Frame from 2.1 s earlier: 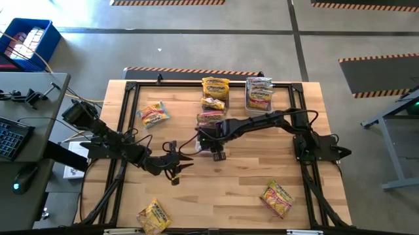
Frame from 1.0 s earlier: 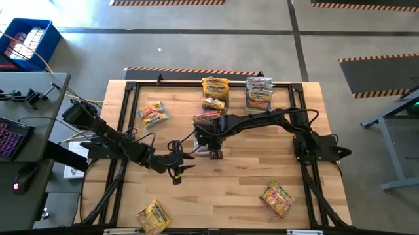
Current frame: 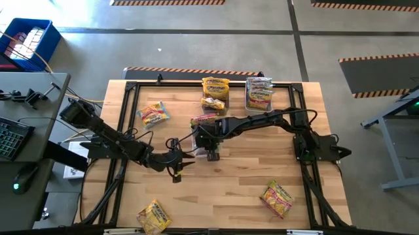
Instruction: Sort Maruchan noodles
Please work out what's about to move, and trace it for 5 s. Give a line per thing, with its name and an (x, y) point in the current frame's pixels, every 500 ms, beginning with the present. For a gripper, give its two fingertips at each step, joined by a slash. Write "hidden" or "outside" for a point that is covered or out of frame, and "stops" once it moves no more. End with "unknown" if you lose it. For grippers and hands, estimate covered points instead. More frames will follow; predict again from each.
pink Maruchan noodle packet: (205, 142) (205, 142) (205, 141) (206, 141) (206, 143) (206, 144) (207, 143) (208, 141) (210, 138) (213, 135) (213, 135)
robot's left gripper: (194, 158)/(195, 162) (194, 149)/(195, 156) (200, 144)/(201, 150) (208, 143)/(209, 149) (205, 144)/(205, 147) (205, 145)/(205, 148) (207, 146)/(207, 146) (207, 140)/(207, 140) (209, 136)/(209, 136) (214, 133)/(214, 133) (214, 133)/(214, 133)
robot's right gripper: (204, 147)/(204, 147) (205, 146)/(205, 146) (217, 145)/(217, 145) (225, 146)/(225, 146) (224, 146)/(224, 146) (223, 146)/(223, 146) (225, 144)/(225, 144) (224, 149)/(224, 145) (218, 149)/(219, 137) (216, 147)/(216, 136) (214, 137)/(213, 133)

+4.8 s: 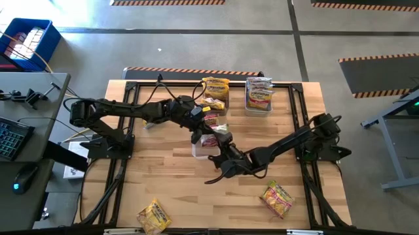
pink Maruchan noodle packet: (214, 135) (211, 135) (210, 136) (208, 136) (207, 137) (206, 136) stops
robot's left gripper: (214, 133)/(214, 133) (211, 130)/(211, 131) (190, 130)/(190, 134) (186, 135)/(186, 137) stops
robot's right gripper: (215, 139)/(214, 132) (212, 137)/(211, 135) (210, 138)/(210, 135) (209, 136)/(208, 132) (205, 140)/(205, 136) (205, 137)/(204, 133) (206, 139)/(205, 135) (206, 139)/(205, 130) (206, 135)/(205, 126) (204, 128)/(204, 118) (202, 129)/(202, 120)

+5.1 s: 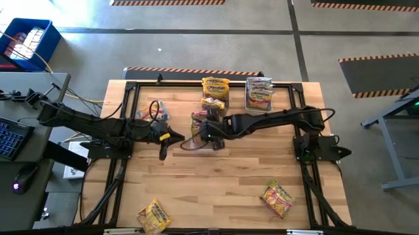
blue Maruchan noodle packet: (153, 114) (153, 114) (153, 114) (153, 114) (153, 114) (153, 114) (153, 114) (154, 115) (159, 116) (171, 114) (186, 101)
clear bin of pink packets: (205, 134) (206, 137) (207, 139) (207, 139) (207, 145) (208, 149) stops
pink Maruchan noodle packet: (206, 134) (206, 141) (206, 145) (206, 145) (206, 152) (206, 159) stops
robot's left gripper: (185, 138)/(185, 139) (185, 137)/(185, 138) (185, 137)/(185, 138) (185, 137)/(185, 138) (184, 137)/(184, 138) (173, 122)/(175, 125) (163, 116)/(166, 122) (161, 116)/(162, 119) (172, 114)/(172, 114) (176, 108)/(176, 108) (185, 93)/(185, 93)
robot's right gripper: (208, 131)/(207, 122) (213, 149)/(213, 148) (211, 154)/(211, 154) (208, 145)/(208, 145) (214, 164)/(214, 164) (219, 161)/(219, 161) (223, 162)/(223, 162) (223, 162)/(223, 162) (225, 152)/(225, 152) (215, 150)/(215, 150) (206, 133)/(208, 129)

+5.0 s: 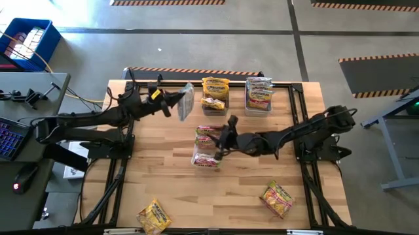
blue Maruchan noodle packet: (186, 101) (186, 95) (186, 91) (185, 90) (184, 89) (183, 88) (186, 89) (192, 91) (202, 102) (209, 116) (209, 134)
robot's left gripper: (185, 93)/(185, 93) (187, 85)/(187, 85) (182, 82)/(182, 82) (180, 81)/(180, 81) (179, 82)/(179, 82) (179, 82)/(179, 82) (179, 82)/(179, 83) (172, 86)/(169, 91) (173, 92)/(173, 97) (184, 114)/(185, 119) (197, 125)/(196, 137)
robot's right gripper: (206, 133)/(208, 129) (192, 125)/(200, 113) (183, 114)/(193, 105) (181, 107)/(190, 98) (181, 102)/(189, 94) (181, 98)/(190, 89) (186, 96)/(188, 95) (192, 95)/(193, 94) (200, 106)/(200, 106) (218, 122)/(218, 122) (220, 138)/(220, 138)

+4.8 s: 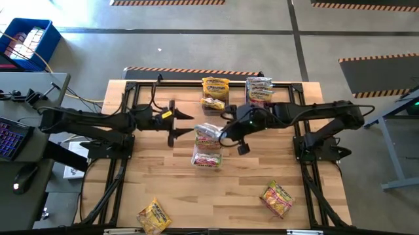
blue Maruchan noodle packet: (209, 133) (209, 137) (209, 142) (213, 134) (213, 137) (212, 133) (215, 128) (234, 116) (254, 105) (258, 102) (258, 102)
robot's left gripper: (194, 119)/(194, 129) (200, 130)/(199, 141) (204, 139)/(203, 142) (204, 136)/(204, 136) (204, 131)/(204, 131) (206, 128)/(206, 128) (206, 124)/(206, 124) (205, 123)/(205, 125) (199, 135)/(198, 140) stops
robot's right gripper: (219, 135)/(219, 135) (220, 141)/(220, 140) (220, 144)/(220, 143) (227, 133)/(228, 123) (225, 137)/(225, 122) (214, 139)/(216, 126) (211, 135)/(213, 125) (215, 133)/(215, 130) (251, 112)/(251, 110) (259, 102)/(259, 100) (260, 102)/(260, 101)

